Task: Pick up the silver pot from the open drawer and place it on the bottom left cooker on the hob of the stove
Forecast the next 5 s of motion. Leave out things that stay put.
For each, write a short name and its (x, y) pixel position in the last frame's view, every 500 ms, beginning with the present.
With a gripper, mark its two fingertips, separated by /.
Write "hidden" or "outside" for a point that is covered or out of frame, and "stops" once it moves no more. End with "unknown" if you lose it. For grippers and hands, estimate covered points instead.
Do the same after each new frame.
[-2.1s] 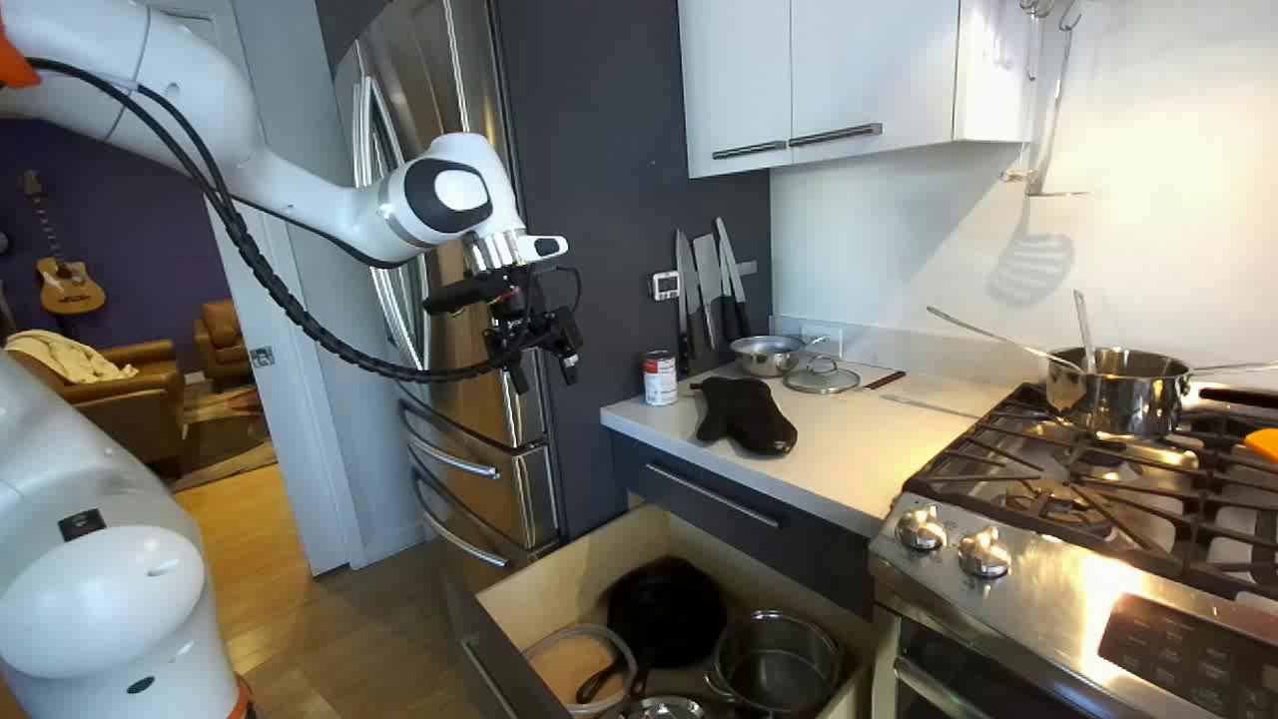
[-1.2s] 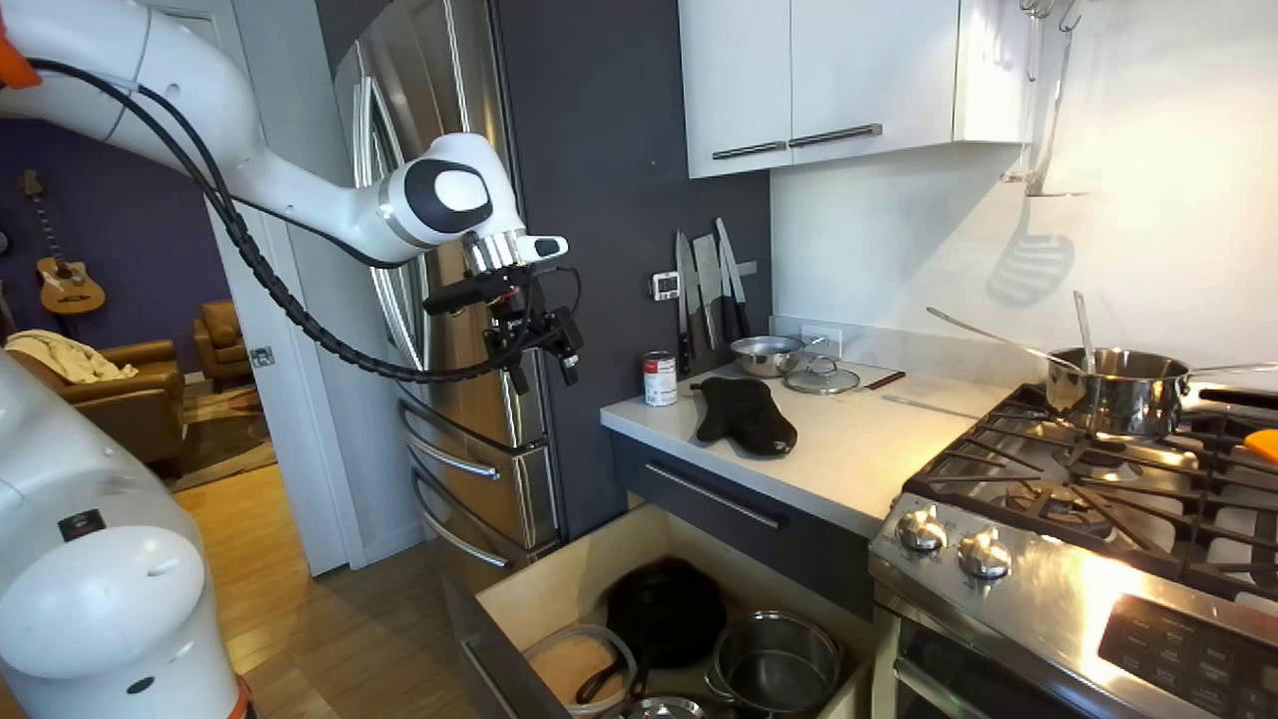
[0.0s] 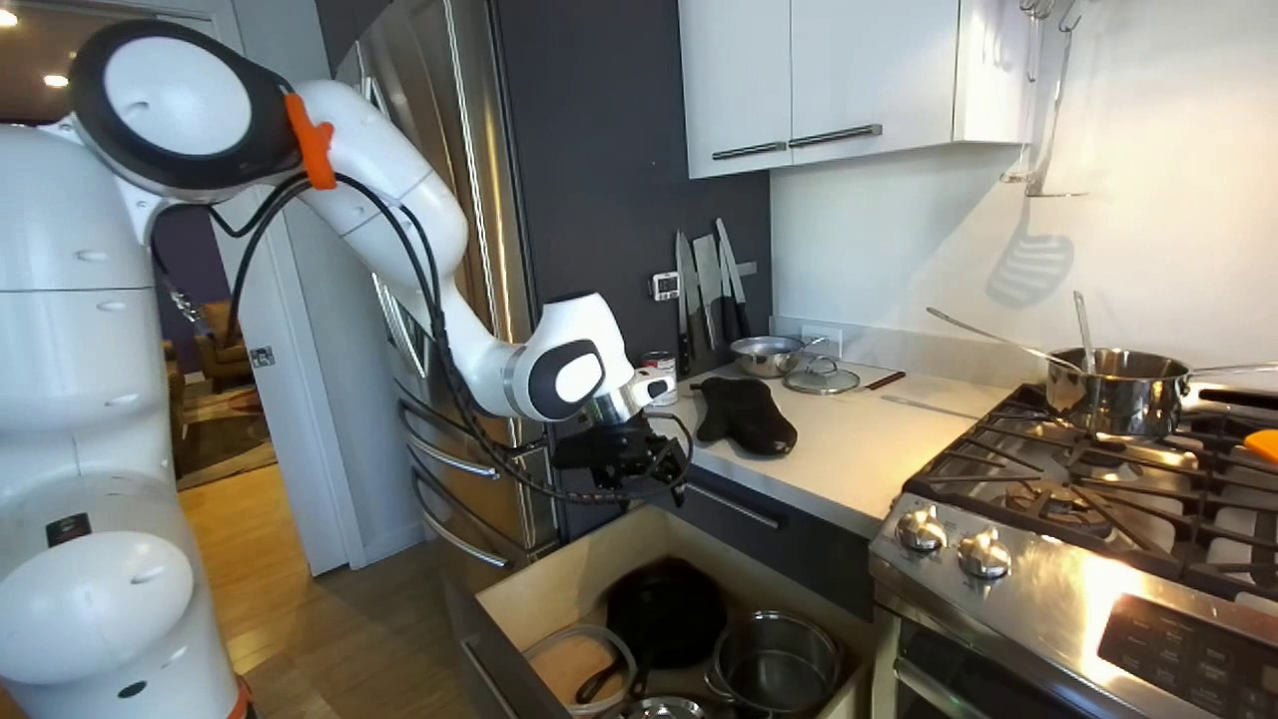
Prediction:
gripper: (680, 504)/(629, 507) (696, 568)/(649, 560) (705, 580)/(659, 570) (711, 592)/(666, 582) (735, 642)/(691, 629) (732, 649)/(691, 634) (734, 650)/(698, 637) (732, 651)/(714, 646) (733, 656)/(717, 651) stops

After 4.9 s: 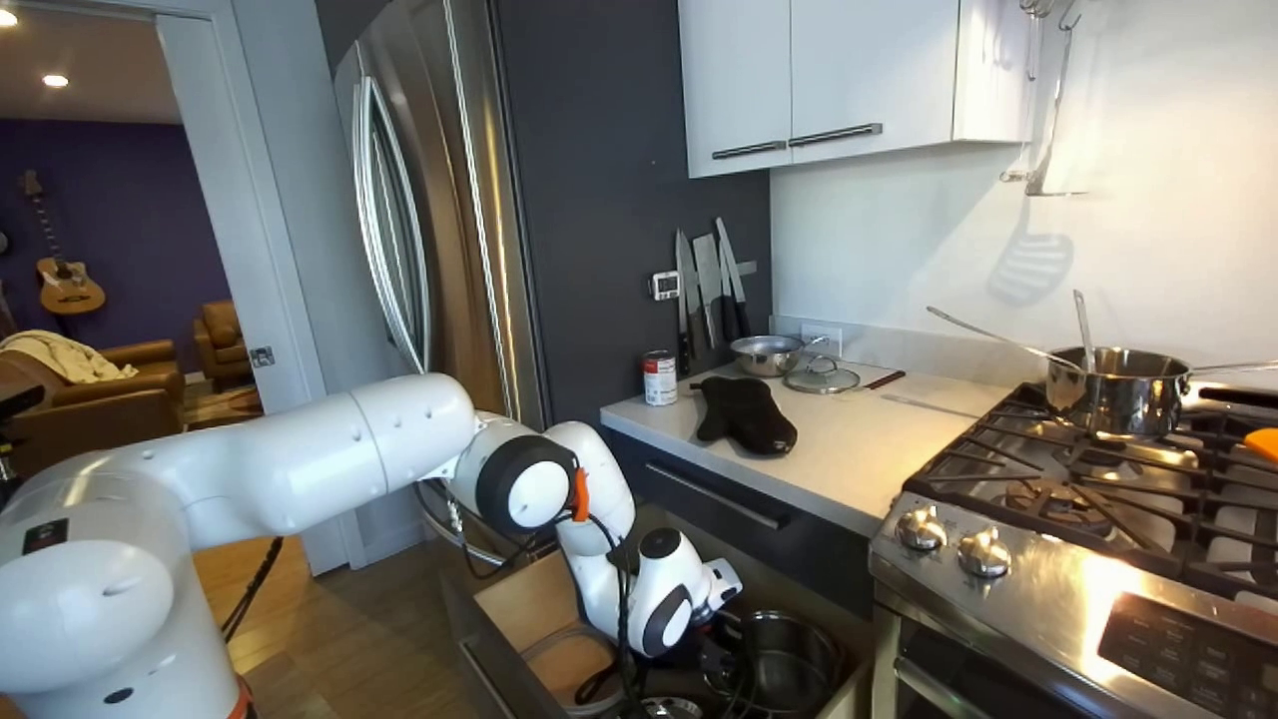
silver pot: (775, 667) (773, 665) (770, 663) (766, 660) (756, 655) (739, 657) (709, 659) (679, 647) (669, 609) (658, 571) (653, 532)
gripper: (726, 656)/(722, 655) (727, 650)/(723, 649) (721, 644)/(717, 643) (713, 642)/(709, 642) (707, 635)/(703, 635) (688, 636)/(684, 636) (656, 633)/(651, 632) (633, 613)/(628, 612) (615, 590)/(610, 588) (593, 539)/(587, 538) (604, 486)/(599, 485)

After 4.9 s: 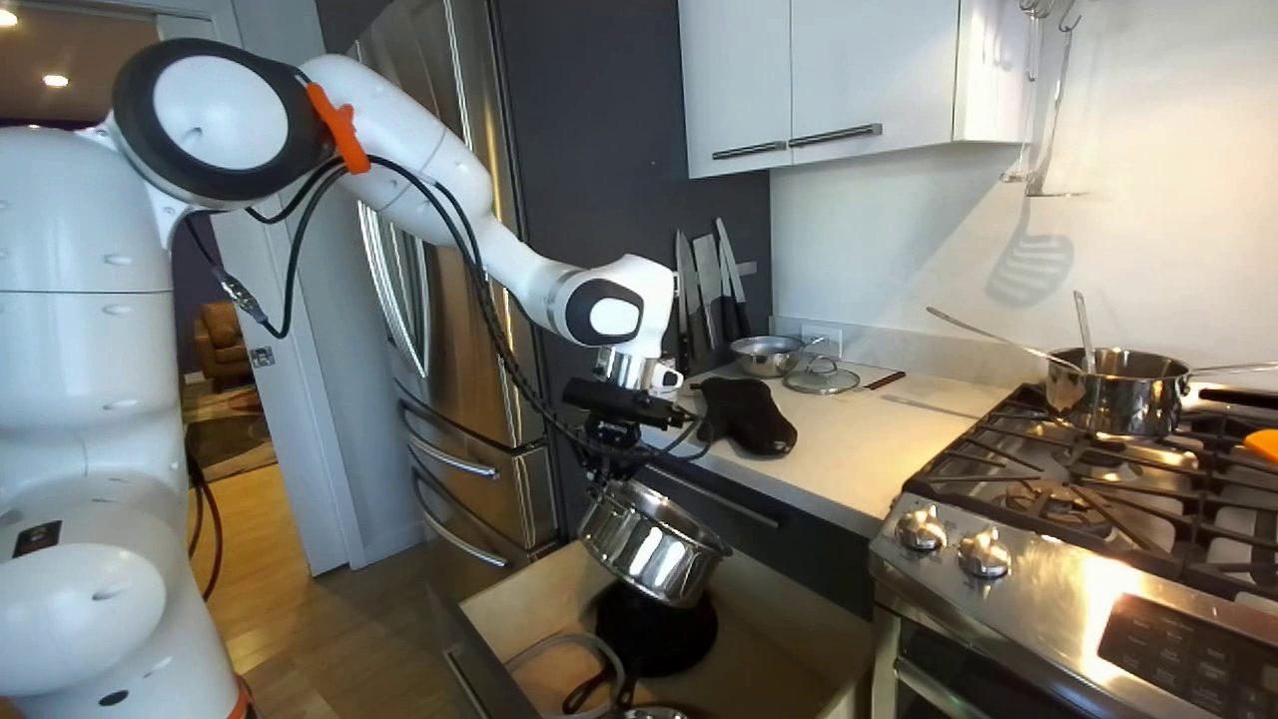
silver pot: (651, 543) (658, 500) (692, 464) (740, 433) (819, 433) (881, 435) (882, 438) (919, 426) (965, 419) (1032, 426) (1053, 433)
gripper: (602, 500)/(597, 498) (605, 455)/(599, 454) (626, 426)/(621, 426) (678, 410)/(673, 410) (758, 402)/(752, 403) (805, 398)/(800, 398) (802, 410)/(797, 410) (832, 415)/(826, 416) (879, 392)/(872, 393) (942, 406)/(935, 407) (961, 417)/(954, 418)

